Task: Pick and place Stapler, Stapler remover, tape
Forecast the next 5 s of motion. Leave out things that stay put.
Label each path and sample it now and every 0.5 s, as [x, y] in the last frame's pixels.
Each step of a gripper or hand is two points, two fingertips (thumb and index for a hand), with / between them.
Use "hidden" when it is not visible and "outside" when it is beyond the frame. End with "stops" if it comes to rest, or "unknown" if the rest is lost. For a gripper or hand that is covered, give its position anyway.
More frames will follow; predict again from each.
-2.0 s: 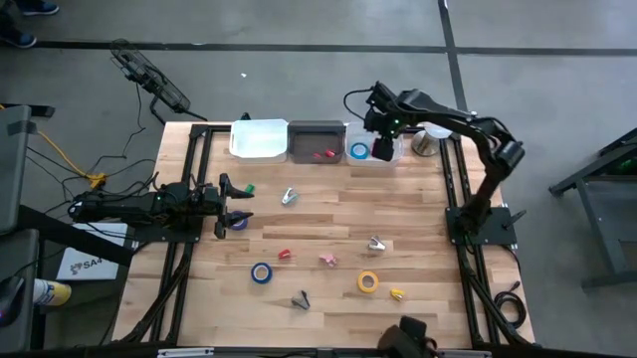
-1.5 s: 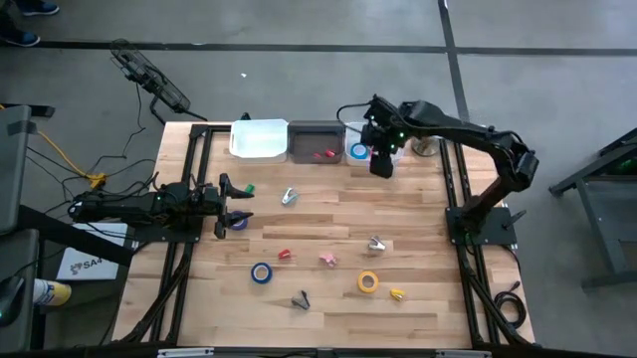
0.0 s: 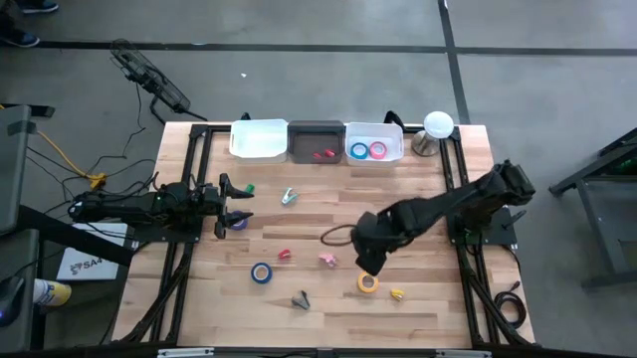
yellow tape roll: [367, 281] [367, 281] [367, 281] hidden hidden hidden [368, 202] hidden hidden hidden [376, 149]
human hand: outside outside outside outside outside outside outside outside [382, 356]/[410, 338] [382, 340]/[403, 321] [382, 323]/[396, 303]
robot's right gripper: [375, 255]/[382, 244] [375, 272]/[385, 263] [372, 278]/[381, 269] [369, 284]/[379, 276] [374, 279]/[381, 272] [374, 266]/[375, 264] [371, 221]/[372, 219] [373, 170]/[374, 169] [376, 137]/[377, 136] [380, 138]/[381, 137] [381, 145]/[383, 144]

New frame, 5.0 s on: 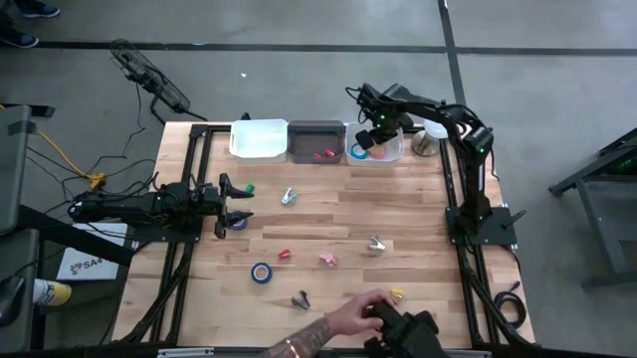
human hand: [382, 323]/[396, 303] [384, 322]/[398, 303] [386, 321]/[400, 303] [388, 320]/[401, 303] [396, 329]/[408, 309] [403, 338]/[414, 315] outside outside outside outside outside
robot's right gripper: [381, 145]/[383, 144] [383, 147]/[385, 146] [384, 147]/[386, 146] [383, 147]/[388, 145] [384, 142]/[390, 139] [382, 141]/[388, 137] [390, 173]/[394, 167] [390, 212]/[393, 200] [384, 240]/[384, 225] [388, 251]/[389, 236] [377, 257]/[378, 242]

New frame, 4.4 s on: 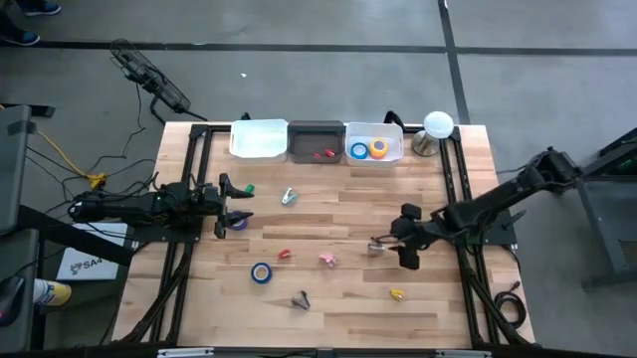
white and silver staple remover: [376, 245] [376, 245] [376, 245] [375, 246] [369, 235] [360, 205] [348, 179] [331, 171] [324, 168] [321, 165] [319, 162]
robot's left gripper: [254, 198]/[254, 214] [254, 198]/[254, 214] [254, 198]/[254, 214] [254, 198]/[254, 214] [254, 197]/[254, 214] [251, 186]/[254, 202] [251, 186]/[252, 201] [244, 178]/[246, 195] [254, 172]/[257, 189] [286, 156]/[292, 171] [300, 160]/[302, 175]
robot's right gripper: [389, 249]/[390, 234] [379, 257]/[380, 241] [376, 253]/[377, 243] [376, 251]/[377, 246] [370, 240]/[370, 235] [364, 209]/[363, 204] [349, 179]/[350, 174] [333, 177]/[334, 172] [326, 171]/[327, 166] [323, 170]/[322, 165] [322, 169]/[321, 165]

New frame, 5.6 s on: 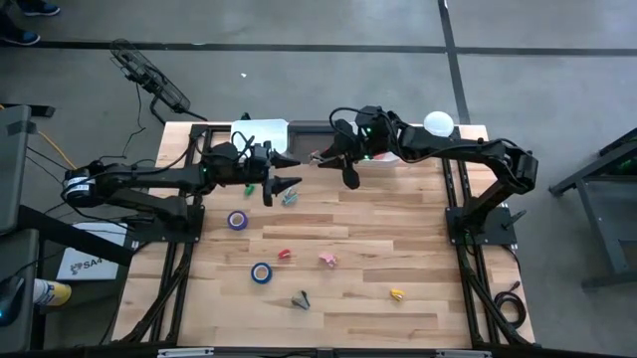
white and silver staple remover: [316, 157] [315, 159] [312, 164] [306, 168] [302, 168] [302, 168] [301, 168] [301, 166] [300, 164] [286, 153] hidden
robot's left gripper: [301, 163]/[302, 178] [298, 155]/[302, 170] [300, 157]/[304, 173] [299, 156]/[303, 172] [299, 159]/[302, 172] [299, 164]/[301, 174] [300, 163]/[302, 174] [301, 166]/[302, 172] [300, 164]/[301, 170] [285, 145]/[289, 150] [255, 138]/[260, 140]
robot's right gripper: [318, 165]/[318, 160] [316, 167]/[316, 163] [314, 170]/[313, 166] [307, 174]/[306, 170] [303, 176]/[303, 171] [303, 175]/[302, 171] [303, 177]/[303, 172] [303, 177]/[303, 173] [303, 177]/[303, 171] [314, 166]/[316, 154] [329, 157]/[333, 146]

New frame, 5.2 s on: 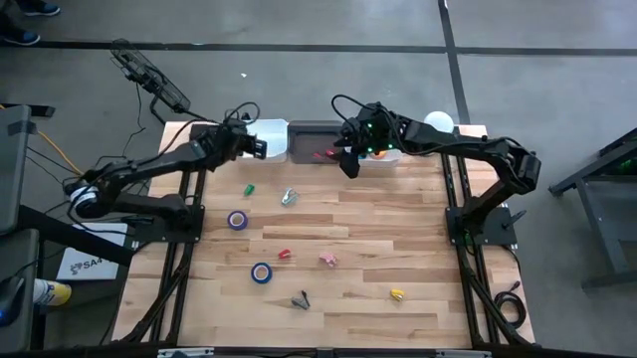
robot's left gripper: [249, 135]/[254, 136] [245, 141]/[250, 141] [246, 142]/[253, 142] [249, 136]/[256, 137] [253, 131]/[259, 132] [264, 153]/[270, 157] [272, 175]/[278, 179] [273, 188]/[285, 203] [278, 191]/[289, 207] [282, 189]/[294, 204] [285, 189]/[294, 199]
robot's right gripper: [330, 156]/[334, 145] [330, 156]/[334, 145] [331, 154]/[335, 144] [332, 154]/[337, 144] [342, 151]/[347, 141] [360, 133]/[366, 121] [373, 131]/[378, 119] [373, 134]/[378, 122] stops

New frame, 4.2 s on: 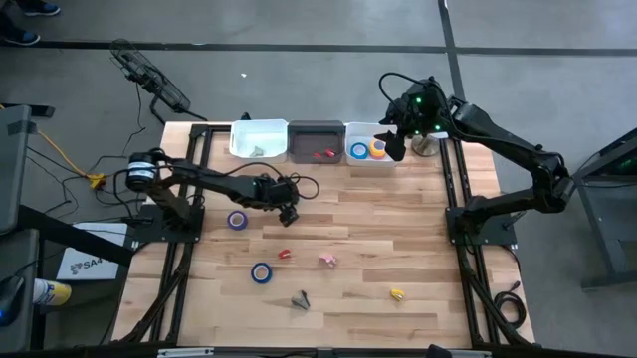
robot's left gripper: [280, 190]/[292, 206] [284, 187]/[296, 201] [285, 189]/[294, 198] [288, 193]/[292, 195] [288, 193]/[292, 195] [286, 175]/[289, 176] [276, 151]/[280, 152] [261, 135]/[265, 136] [247, 133]/[252, 133] [246, 135]/[251, 135] [245, 137]/[258, 138]

